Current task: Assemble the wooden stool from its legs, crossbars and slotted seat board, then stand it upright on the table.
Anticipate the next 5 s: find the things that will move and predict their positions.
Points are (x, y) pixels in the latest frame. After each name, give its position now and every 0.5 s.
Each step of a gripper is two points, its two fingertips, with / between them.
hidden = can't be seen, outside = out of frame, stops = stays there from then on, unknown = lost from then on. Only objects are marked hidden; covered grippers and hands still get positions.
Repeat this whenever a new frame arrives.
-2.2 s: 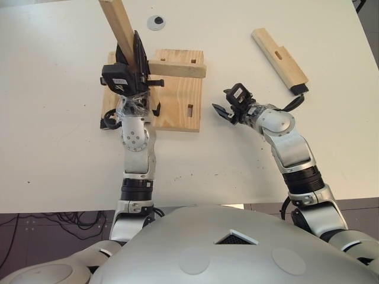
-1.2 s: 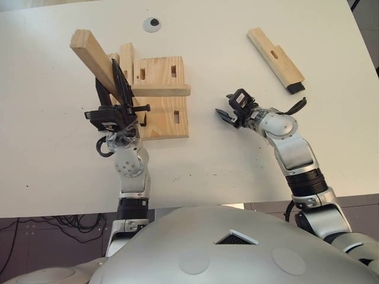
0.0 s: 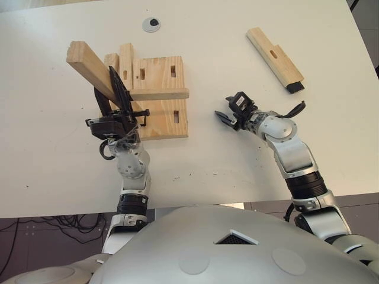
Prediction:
slotted wooden seat board: (161, 98) (156, 92) (147, 83) (157, 78) (157, 79) (158, 79) (163, 78) (182, 71) (183, 69) (180, 68) (180, 68)
wooden leg with black tip: (105, 81) (95, 70) (82, 52) (94, 43) (91, 47) (92, 53) (100, 57) (132, 53) (135, 50) (129, 48) (129, 48)
short wooden crossbar: (154, 94) (143, 84) (126, 67) (138, 61) (136, 63) (137, 70) (144, 72) (174, 65) (178, 62) (174, 60) (174, 60)
wooden leg with black tip: (111, 92) (106, 93) (98, 95) (107, 87) (107, 88) (109, 88) (114, 85) (114, 86) (110, 86) (105, 86) (113, 88)
wooden leg with black tip: (126, 80) (121, 82) (114, 83) (124, 76) (124, 77) (126, 78) (131, 76) (132, 76) (129, 76) (125, 76) (129, 76)
wooden leg with black tip: (275, 60) (272, 60) (266, 59) (281, 61) (279, 61) (279, 63) (285, 65) (285, 65) (283, 63) (281, 60) (281, 60)
short wooden crossbar: (290, 63) (286, 63) (281, 62) (295, 64) (294, 64) (294, 66) (299, 69) (299, 69) (297, 67) (296, 63) (296, 63)
left gripper: (94, 72)/(110, 66) (91, 78)/(110, 73) (90, 88)/(112, 85) outside outside outside outside outside outside (95, 65)/(97, 82) (114, 79)/(112, 96)
right gripper: (214, 111)/(225, 98) (215, 111)/(226, 98) (215, 111)/(227, 98) (214, 106)/(226, 93) (211, 104)/(223, 92) (212, 105)/(224, 92) (213, 105)/(225, 92) (226, 95)/(239, 84) (234, 82)/(249, 72) (240, 69)/(257, 59) (239, 73)/(256, 64)

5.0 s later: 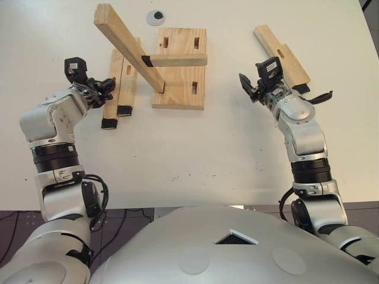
wooden leg with black tip: (113, 88) (113, 88) (108, 92) (98, 88) hidden (201, 7) (234, 34) (232, 35) (244, 23) (258, 18) (243, 38)
left gripper: (114, 79)/(112, 96) (116, 81)/(114, 98) (116, 89)/(110, 105) (106, 85)/(105, 103) outside outside (266, 0)/(277, 0) (265, 0)/(277, 0) (240, 0)/(261, 0) outside outside
right gripper: (239, 73)/(256, 64) (237, 75)/(254, 66) (236, 78)/(252, 68) (236, 77)/(252, 67) outside outside outside outside outside outside (255, 5)/(262, 1)

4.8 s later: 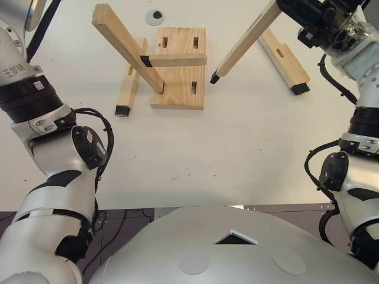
slotted wooden seat board: (180, 68) (180, 68) (179, 67) (175, 64) (173, 60) (176, 59) (179, 57) (182, 56) (180, 56) (174, 65) (174, 65)
wooden leg with black tip: (128, 48) (128, 48) (127, 47) (125, 44) (127, 43) (135, 45) (139, 43) (144, 42) (148, 38) (133, 54) (134, 53)
short wooden crossbar: (174, 60) (174, 60) (173, 59) (170, 55) (171, 51) (178, 49) (182, 48) (186, 47) (188, 43) (176, 59) (176, 56)
wooden leg with black tip: (253, 33) (238, 41) (238, 43) (234, 47) (226, 41) (221, 32) (223, 31) (225, 30) (224, 29) (215, 41) (215, 37)
left gripper: outside outside outside outside outside outside outside outside outside (115, 0)/(129, 0) (78, 36)/(92, 35)
right gripper: (274, 0)/(283, 0) (244, 11)/(249, 5) (238, 23)/(244, 14) (231, 40)/(237, 25) (223, 41)/(227, 22) (217, 33)/(220, 13) (219, 37)/(222, 17) (221, 41)/(224, 21) (222, 39)/(225, 20) (208, 70)/(213, 52) (231, 75)/(238, 68)

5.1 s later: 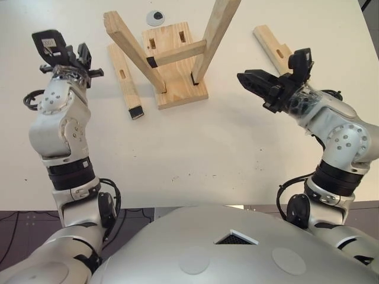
slotted wooden seat board: (174, 64) (187, 62) (189, 65) (186, 69) (192, 67) (197, 62) (195, 62) (195, 64) (197, 68) (199, 73) (204, 81)
wooden leg with black tip: (135, 51) (170, 50) (152, 48) (139, 50) (134, 51) (163, 41) (162, 47) (156, 49) (150, 44) (147, 40) (160, 35)
short wooden crossbar: (177, 54) (206, 46) (193, 54) (182, 61) (178, 60) (203, 50) (202, 56) (196, 60) (189, 62) (184, 62) (181, 58)
wooden leg with black tip: (216, 35) (235, 28) (232, 38) (223, 46) (217, 41) (243, 34) (243, 39) (236, 47) (228, 56) (217, 64) (196, 67)
left gripper: (69, 46)/(83, 43) (142, 47)/(146, 47) (124, 42)/(129, 41) (25, 73)/(31, 71) (129, 60)/(134, 62) (146, 28)/(151, 31) (146, 35)/(150, 38) (146, 47)/(150, 50) (149, 61)/(152, 64) (152, 74)/(153, 77) (152, 77)/(153, 80)
right gripper: (237, 75)/(245, 70) (238, 34)/(242, 31) (230, 55)/(233, 52) (336, 24)/(341, 24) (222, 34)/(226, 31) outside outside outside outside (237, 11)/(239, 8) (239, 27)/(241, 23)

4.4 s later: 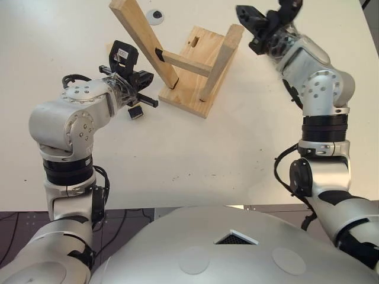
slotted wooden seat board: (198, 71) (203, 79) (208, 88) (210, 95) (199, 96) (188, 97) (187, 93) (187, 89) (192, 88) (198, 87) (198, 87)
wooden leg with black tip: (144, 41) (157, 36) (170, 31) (182, 26) (191, 25) (200, 24) (209, 23) (219, 22) (220, 20) stops
short wooden crossbar: (184, 63) (181, 59) (179, 54) (176, 48) (173, 39) (170, 30) (179, 24) (188, 19) (191, 17) stops
wooden leg with black tip: (221, 63) (200, 66) (179, 70) (160, 69) (149, 52) (139, 34) (150, 28) (160, 21) (162, 21) stops
wooden leg with black tip: (281, 60) (281, 60) (281, 60) (281, 60) (281, 60) (281, 60) (281, 60) (281, 60) (273, 61) (265, 63) (265, 63)
short wooden crossbar: (296, 63) (296, 63) (296, 63) (296, 63) (296, 63) (296, 63) (296, 63) (296, 63) (288, 65) (281, 67) (281, 67)
left gripper: (152, 73)/(153, 76) (152, 77)/(153, 80) (152, 80)/(153, 83) (152, 83)/(153, 86) (153, 83)/(154, 86) (154, 83)/(156, 86) (155, 89)/(157, 93) (157, 95)/(158, 99) (161, 89)/(161, 92) (165, 82)/(165, 86) (165, 82)/(166, 86)
right gripper: (236, 8)/(239, 5) (238, 24)/(241, 20) (241, 39)/(242, 35) (240, 55)/(241, 52) (227, 77)/(228, 74) (214, 99)/(216, 96) (252, 54)/(255, 51) (290, 9)/(294, 6) (286, 40)/(289, 37) (281, 71)/(284, 68) (279, 71)/(290, 64)

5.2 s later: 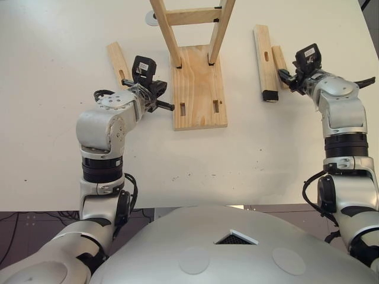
short wooden crossbar: (281, 67) hidden hidden hidden (229, 12) (224, 17) hidden hidden hidden hidden hidden
left gripper: (166, 82)/(166, 86) outside outside outside outside (181, 0)/(189, 0) outside outside outside outside outside
right gripper: (278, 70)/(293, 63) outside outside outside (220, 3)/(230, 0) (216, 9)/(226, 0) (218, 4)/(228, 0) (212, 0)/(231, 0) (203, 0)/(226, 0) (199, 0)/(220, 0) (194, 0)/(214, 0)

